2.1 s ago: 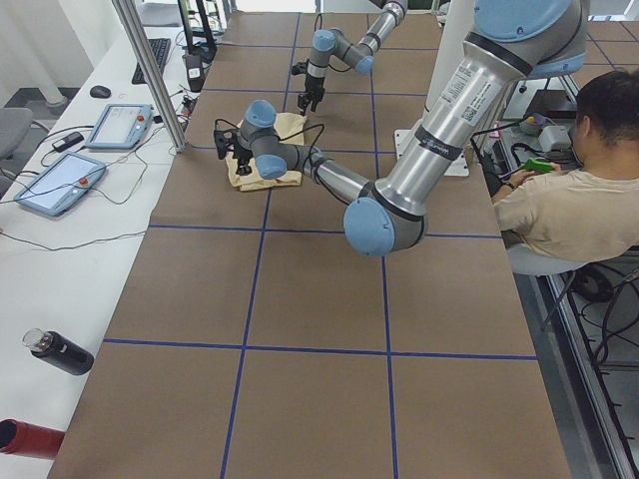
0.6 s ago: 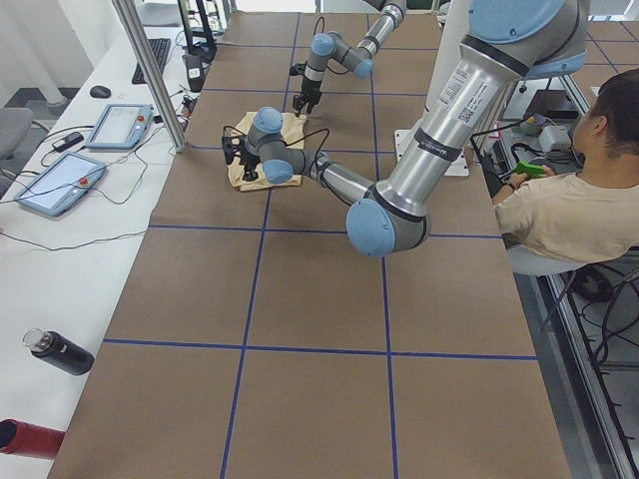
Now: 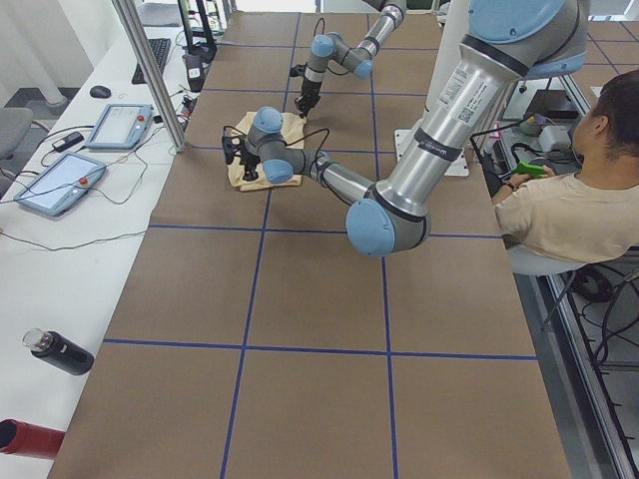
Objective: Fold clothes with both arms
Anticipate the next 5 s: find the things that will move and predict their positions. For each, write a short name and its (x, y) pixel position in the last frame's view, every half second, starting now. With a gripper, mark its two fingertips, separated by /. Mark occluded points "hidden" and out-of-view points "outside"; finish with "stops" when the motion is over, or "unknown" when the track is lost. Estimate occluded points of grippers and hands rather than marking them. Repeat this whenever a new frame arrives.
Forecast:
pale yellow garment: (268, 152) (283, 146) (298, 141) (308, 139) (316, 139) (323, 138) (326, 138) (326, 138) (326, 138) (325, 138) (317, 143)
robot's left gripper: (245, 179)/(242, 165) (245, 178)/(242, 164) (246, 173)/(244, 159) (259, 160)/(256, 146) (286, 157)/(282, 141) (312, 165)/(307, 150) (320, 167)/(315, 152) (323, 172)/(317, 158) (318, 176)/(313, 165) (313, 176)/(311, 171) (295, 174)/(295, 173)
robot's right gripper: (300, 118)/(305, 117) (304, 115)/(304, 115) (333, 103)/(333, 103) (386, 104)/(386, 104) (386, 106)/(393, 100) (352, 95)/(366, 88) (325, 86)/(339, 79) (319, 90)/(332, 83) stops

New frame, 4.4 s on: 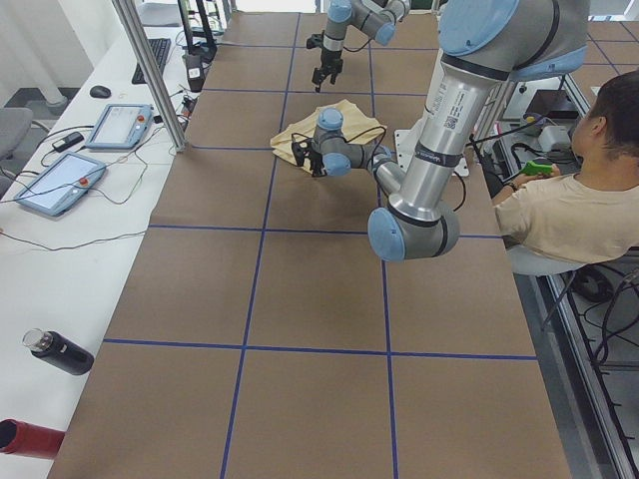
pale yellow garment: (326, 138) (318, 143) (310, 148) (303, 152) stops
robot's left gripper: (314, 177)/(311, 170) (298, 174)/(298, 173) (264, 168)/(264, 168) (240, 163)/(240, 162) (232, 165)/(230, 152) (239, 168)/(237, 154) (239, 169)/(238, 155) (239, 170)/(238, 155) (239, 170)/(238, 156) (239, 171)/(238, 156) (250, 167)/(249, 152)
robot's right gripper: (318, 92)/(331, 85) (318, 93)/(331, 86) (318, 94)/(331, 86) (318, 94)/(331, 86) (321, 100)/(335, 93) (332, 128)/(346, 123) (338, 136)/(352, 131) (338, 137)/(352, 133) (339, 138)/(349, 135) (344, 137)/(344, 137) (346, 129)/(346, 128)

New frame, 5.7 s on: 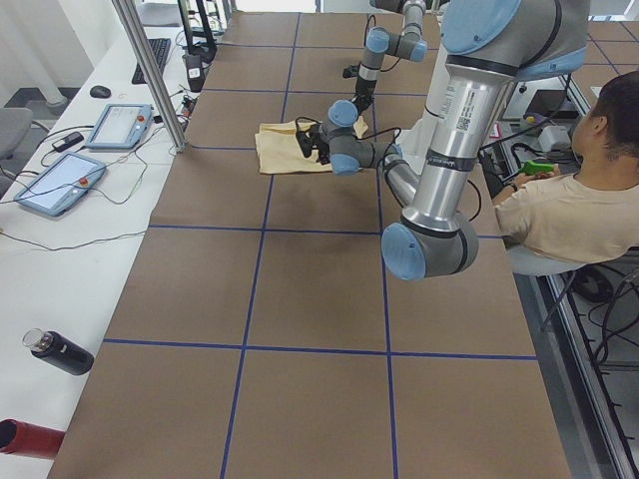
robot's left gripper: (318, 161)/(312, 147) (340, 165)/(331, 153) (351, 166)/(341, 155) (364, 168)/(355, 158) (369, 167)/(361, 158) (367, 164)/(365, 162) (367, 158)/(367, 158) (379, 144)/(379, 144) (366, 137)/(366, 137) (308, 149)/(308, 149) (281, 159)/(281, 159)
robot's right gripper: (356, 121)/(356, 121) (357, 119)/(358, 119) (357, 118)/(358, 118) (358, 118)/(358, 118) (357, 118)/(358, 118) (357, 118)/(358, 118) (358, 117)/(358, 117) (363, 106)/(363, 106) (351, 100)/(352, 100) (308, 108)/(309, 108) (282, 120)/(282, 120)

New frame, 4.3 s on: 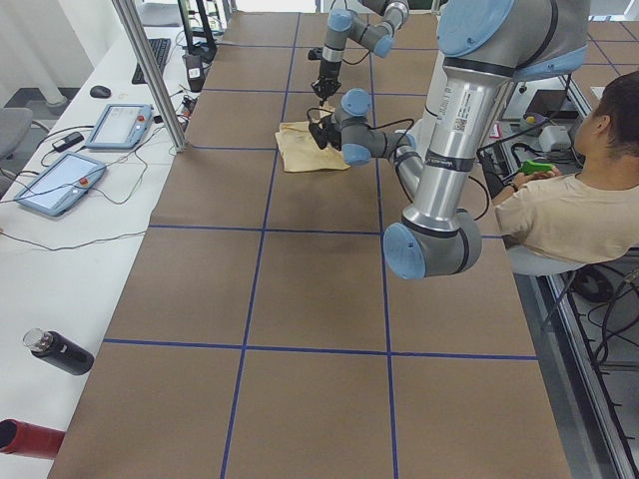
pale yellow garment: (313, 143) (306, 144) (300, 145) stops
robot's left gripper: (328, 142)/(328, 142) (288, 156)/(288, 156) (275, 168)/(275, 168) (264, 177)/(258, 162) (252, 181)/(251, 165) (229, 221)/(236, 205) (192, 268)/(208, 252) (201, 294)/(220, 271) (201, 316)/(222, 287) (225, 330)/(243, 299) (258, 328)/(273, 296)
robot's right gripper: (323, 106)/(323, 106) (290, 114)/(291, 114) (273, 127)/(273, 127) (255, 122)/(267, 119) (241, 91)/(257, 87) (249, 55)/(258, 48) (265, 21)/(268, 13) (283, 16)/(283, 8) (298, 15)/(298, 7) (310, 18)/(309, 10) (313, 19)/(312, 11)

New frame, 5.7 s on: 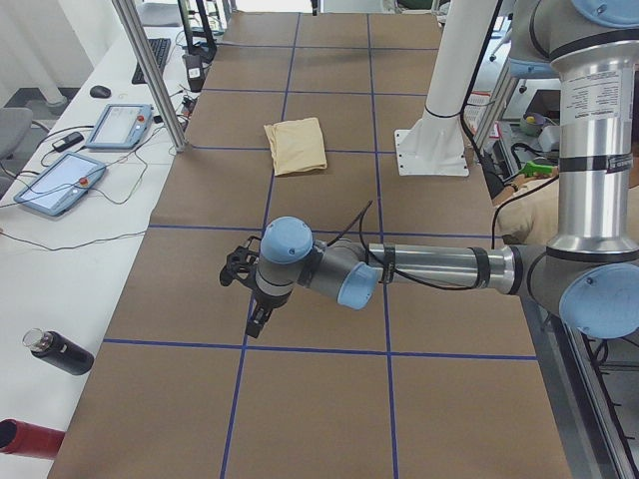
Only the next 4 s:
robot's left gripper: (255, 331)/(273, 299) (253, 325)/(270, 294) (255, 324)/(273, 293) (257, 322)/(274, 291) (257, 322)/(275, 291) (257, 322)/(275, 291) (256, 317)/(274, 287) stops

